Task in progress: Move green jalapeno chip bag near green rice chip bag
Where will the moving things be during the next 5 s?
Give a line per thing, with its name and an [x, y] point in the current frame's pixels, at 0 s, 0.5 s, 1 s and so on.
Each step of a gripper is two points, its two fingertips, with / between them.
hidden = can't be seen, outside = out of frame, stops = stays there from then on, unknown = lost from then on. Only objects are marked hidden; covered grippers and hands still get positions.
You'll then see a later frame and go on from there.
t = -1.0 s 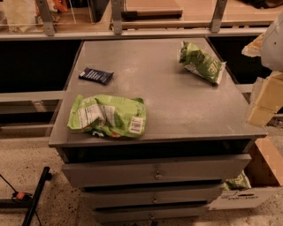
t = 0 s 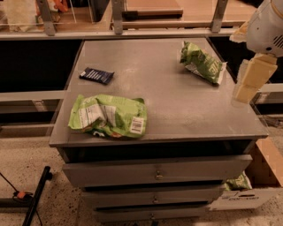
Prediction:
green jalapeno chip bag: [202, 63] [202, 63] [202, 63] [202, 63] [202, 63] [201, 63] [200, 61] [199, 58] [195, 50] [186, 57] [176, 70]
robot gripper: [238, 103]/[231, 38] [233, 89]/[232, 31] [227, 74]/[233, 23] [208, 70]/[218, 27] [198, 70]/[209, 35] [195, 70]/[205, 43] [196, 66]/[203, 46] [197, 61]/[201, 45] [195, 53]/[199, 37] [187, 61]/[189, 42] [179, 70]/[179, 50]

